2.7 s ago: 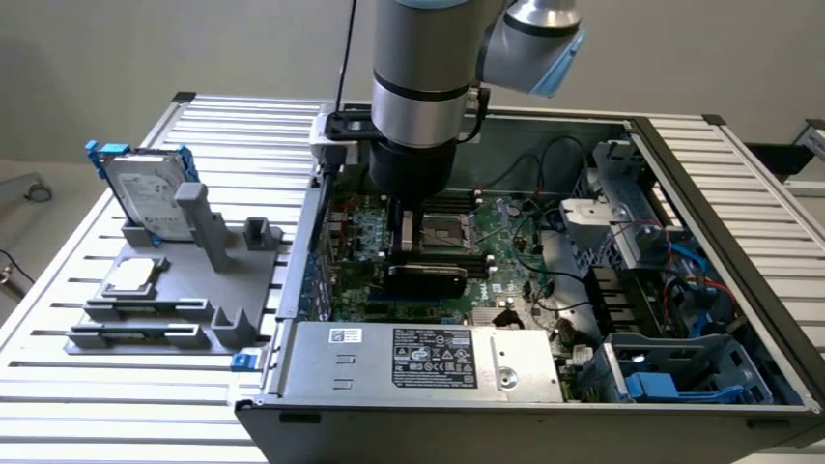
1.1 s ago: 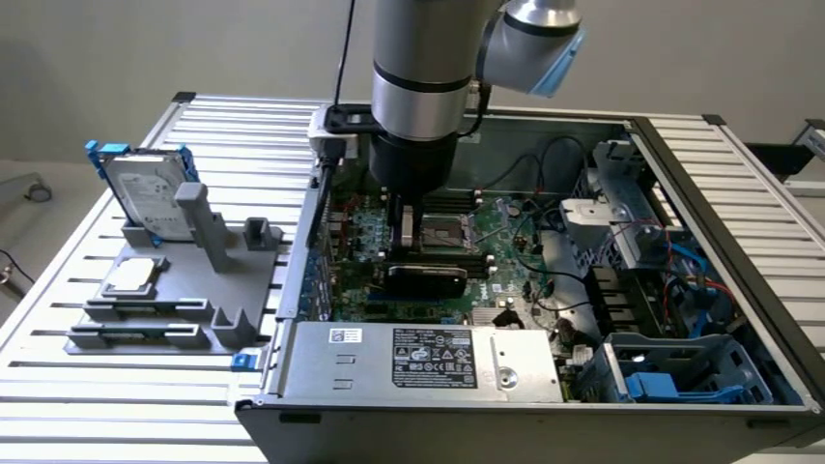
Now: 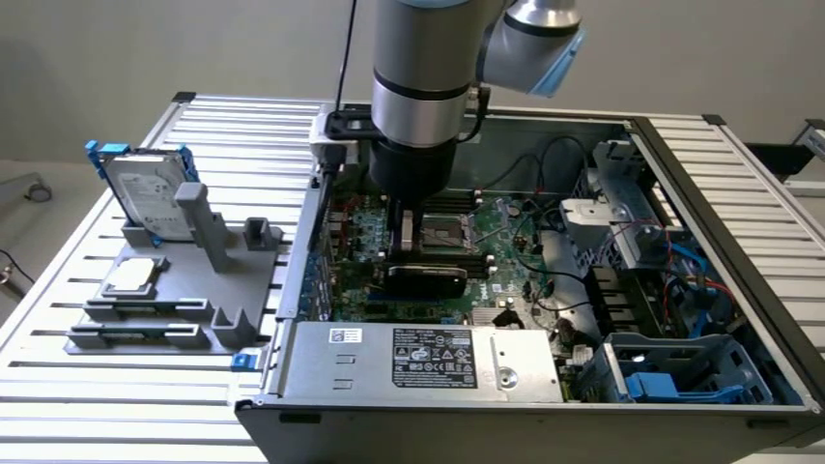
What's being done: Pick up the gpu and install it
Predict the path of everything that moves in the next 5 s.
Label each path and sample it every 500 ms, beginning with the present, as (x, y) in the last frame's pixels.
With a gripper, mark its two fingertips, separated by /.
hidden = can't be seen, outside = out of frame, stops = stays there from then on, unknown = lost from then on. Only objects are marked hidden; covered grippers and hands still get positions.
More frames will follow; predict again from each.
gripper: (398, 258)/(398, 259) (398, 259)/(398, 260) (398, 260)/(398, 260) (398, 261)/(398, 261) (398, 261)/(398, 262) (398, 253)/(398, 253) (395, 249)/(395, 250) (380, 249)/(380, 249) (369, 249)/(369, 250) (361, 251)/(360, 251) (358, 249)/(358, 249)

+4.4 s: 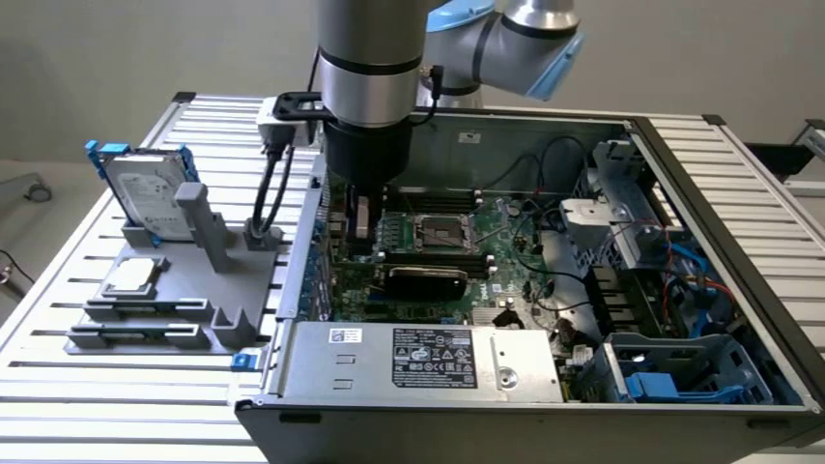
gripper: (362, 251)/(362, 251) (358, 250)/(358, 250) (356, 248)/(356, 248) (350, 248)/(350, 248) (344, 249)/(344, 249) stops

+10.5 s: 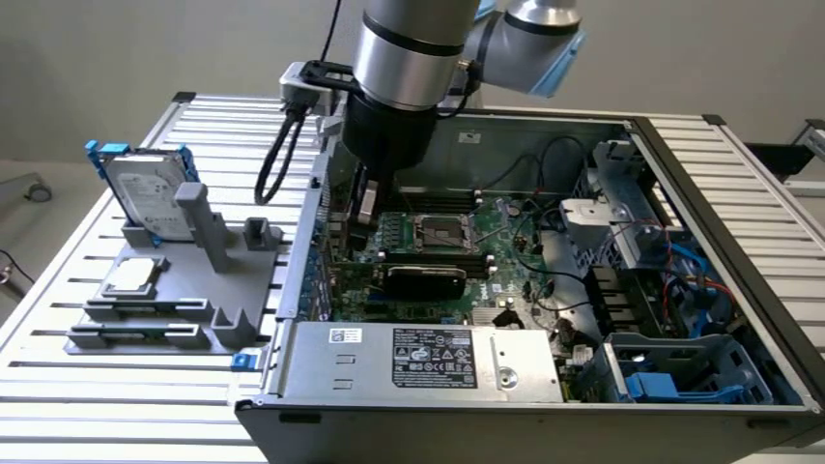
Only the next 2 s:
gripper: (356, 243)/(356, 244) (369, 243)/(369, 244) (382, 244)/(382, 245) (392, 244)/(392, 245) (392, 244)/(392, 245)

